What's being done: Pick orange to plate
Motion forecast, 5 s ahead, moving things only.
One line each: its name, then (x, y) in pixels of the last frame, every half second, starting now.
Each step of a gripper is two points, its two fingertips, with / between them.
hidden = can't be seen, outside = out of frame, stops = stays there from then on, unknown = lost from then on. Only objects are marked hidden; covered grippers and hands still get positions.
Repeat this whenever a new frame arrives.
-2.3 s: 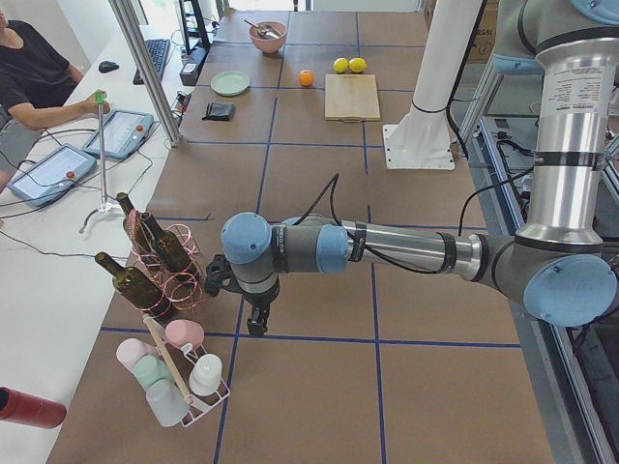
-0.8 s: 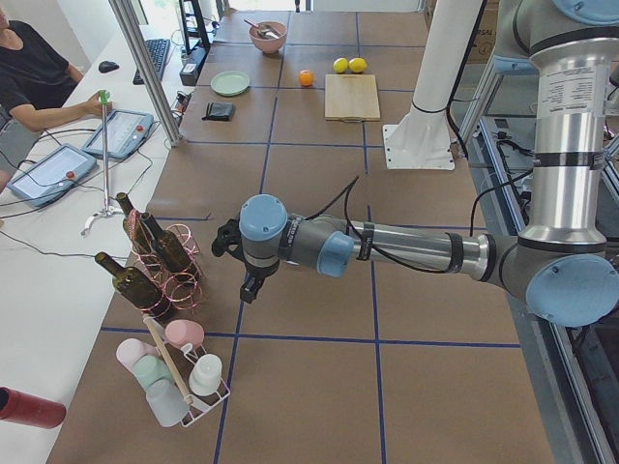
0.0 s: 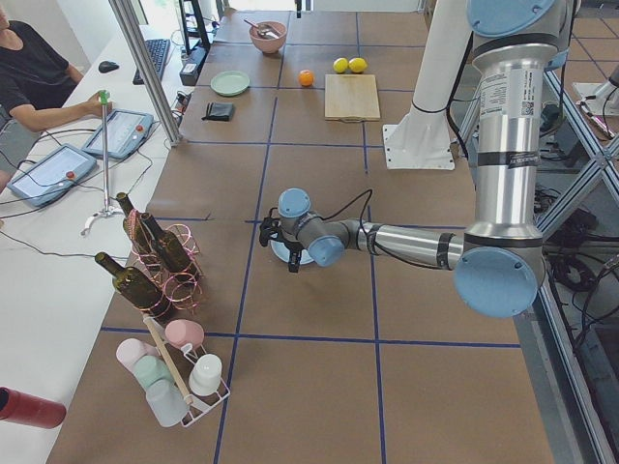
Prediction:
light blue plate: (298, 241) (298, 241) (298, 240) (299, 199) (301, 158) (303, 138) stops
robot's left gripper: (296, 269)/(300, 248) (298, 270)/(301, 253) (299, 267)/(301, 257) (301, 235)/(301, 234) (296, 166)/(296, 165) (305, 155)/(305, 154) (309, 156)/(309, 156) (310, 156)/(309, 149) stops
robot's right gripper: (300, 20)/(299, 13) (301, 22)/(300, 15) (302, 22)/(300, 15) (302, 22)/(300, 15) (302, 22)/(300, 16) (302, 22)/(300, 16) (301, 23)/(299, 17) (301, 31)/(298, 25) (302, 53)/(299, 47) (305, 67)/(302, 60) (305, 77)/(303, 69)

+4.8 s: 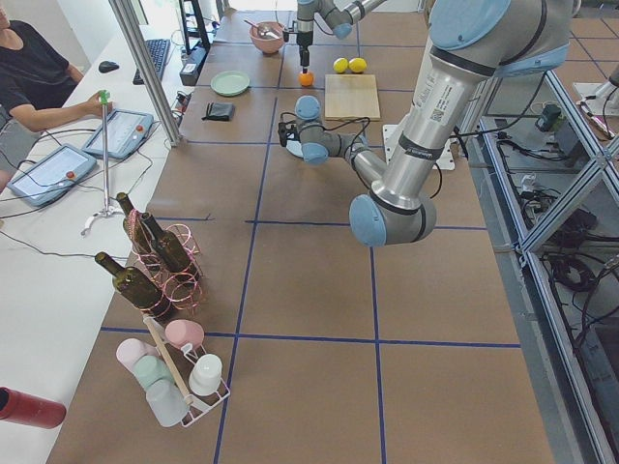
orange: (306, 77) (306, 77) (306, 77) (305, 78) (304, 79) (302, 82) (296, 94) (301, 116) (305, 136) stops
robot's left gripper: (308, 156)/(307, 145) (308, 157)/(307, 145) (308, 156)/(307, 144) (308, 152)/(307, 137) (306, 168)/(305, 145) (298, 196)/(299, 172) (285, 230)/(293, 207) stops
robot's right gripper: (305, 74)/(303, 67) (304, 80)/(302, 71) (306, 83)/(303, 74) (308, 86)/(307, 77) (308, 87)/(307, 79) (302, 91)/(301, 83) (300, 110)/(302, 103) (301, 135)/(304, 127) (303, 144)/(306, 136) (304, 145)/(307, 135) (303, 136)/(306, 126)

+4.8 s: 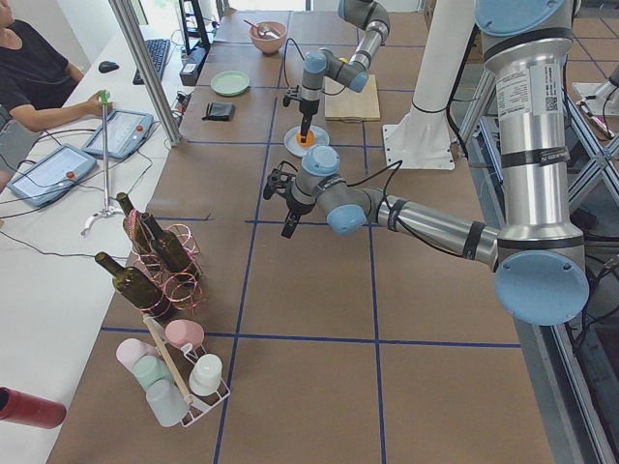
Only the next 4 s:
robot's left gripper: (285, 234)/(295, 211) (280, 243)/(292, 220) (261, 293)/(277, 267) (246, 318)/(263, 286) (263, 323)/(275, 289) (276, 335)/(287, 300) (279, 341)/(289, 305) (292, 341)/(300, 305) (297, 332)/(306, 298)
robot's right gripper: (303, 143)/(306, 132) (309, 112)/(311, 102) (303, 65)/(303, 56) (302, 31)/(298, 22) (305, 13)/(301, 6) (306, 9)/(302, 2) (305, 8)/(301, 1) stops

